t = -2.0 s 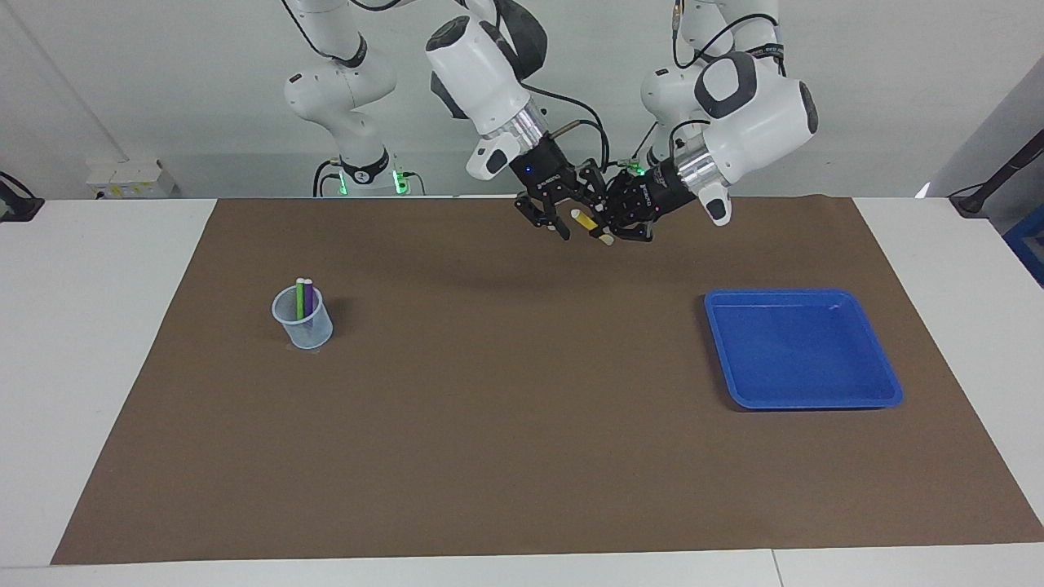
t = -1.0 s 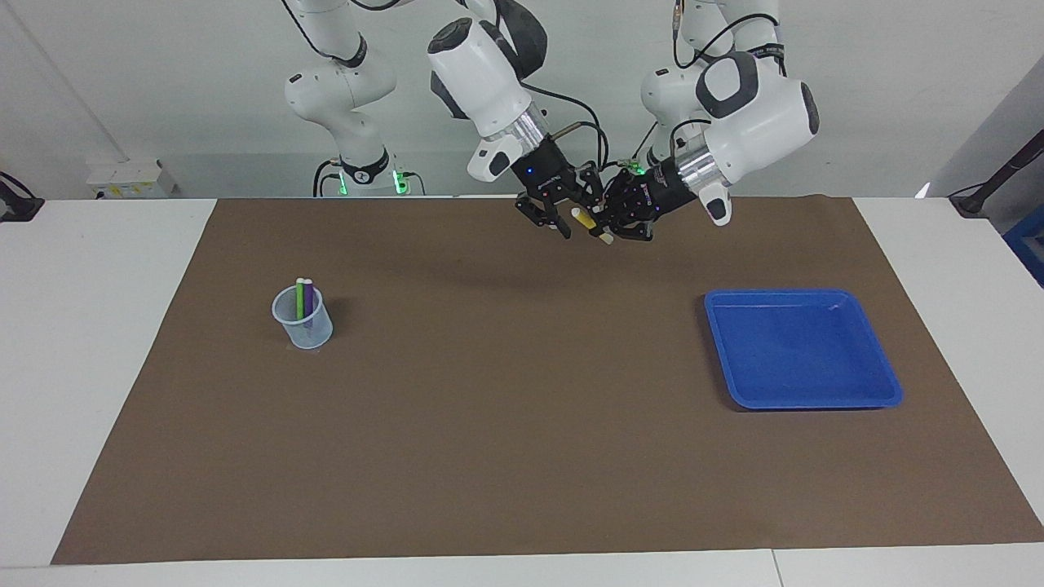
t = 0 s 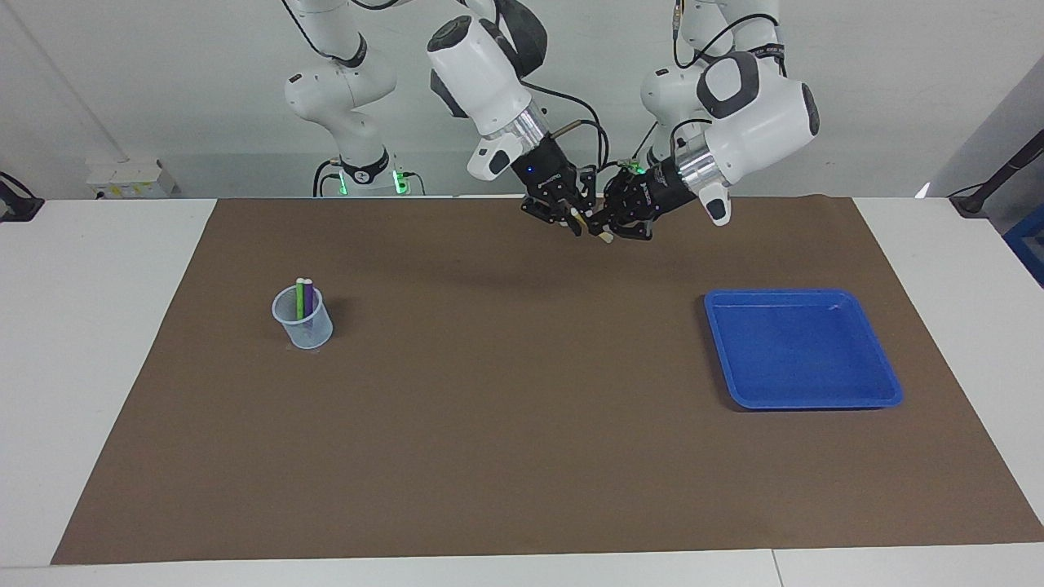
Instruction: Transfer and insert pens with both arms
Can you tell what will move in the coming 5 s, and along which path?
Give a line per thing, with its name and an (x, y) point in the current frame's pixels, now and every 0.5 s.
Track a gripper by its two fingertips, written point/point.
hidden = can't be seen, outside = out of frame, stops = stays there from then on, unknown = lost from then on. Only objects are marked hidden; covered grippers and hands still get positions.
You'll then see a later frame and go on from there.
yellow pen with white ends: (592, 225) (592, 225) (572, 228) (496, 248) (394, 266) (312, 289) (303, 304) (302, 310) (303, 320) stops
robot's left gripper: (592, 232)/(591, 224) (592, 231)/(590, 223) (600, 240)/(591, 200) (617, 246)/(609, 206) (651, 252)/(663, 220) (720, 245)/(749, 226) (741, 245)/(769, 226) (744, 246)/(772, 227) (780, 241)/(811, 223) (841, 217)/(894, 207) (815, 215)/(870, 213)
robot's right gripper: (582, 233)/(594, 228) (584, 232)/(592, 229) (582, 233)/(590, 230) (532, 257)/(540, 253) (396, 275)/(404, 271) (313, 294)/(322, 290) (300, 309)/(308, 304) (290, 308)/(298, 304) (300, 308)/(310, 303) (276, 306)/(315, 288) (270, 278)/(320, 257)

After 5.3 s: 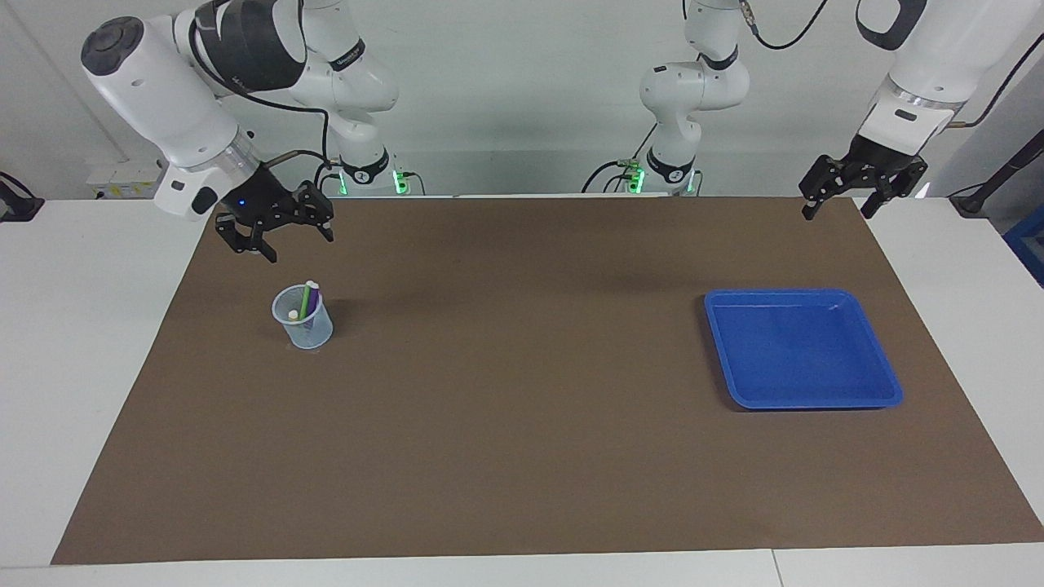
robot's right gripper: (276, 259)/(328, 240) (284, 235)/(338, 215) (283, 224)/(337, 204) (295, 246)/(349, 230) (298, 246)/(350, 231) (286, 246)/(339, 233) (274, 246)/(328, 235) (250, 225)/(306, 216) (262, 225)/(318, 215) (250, 228)/(308, 222) (240, 233)/(300, 230)

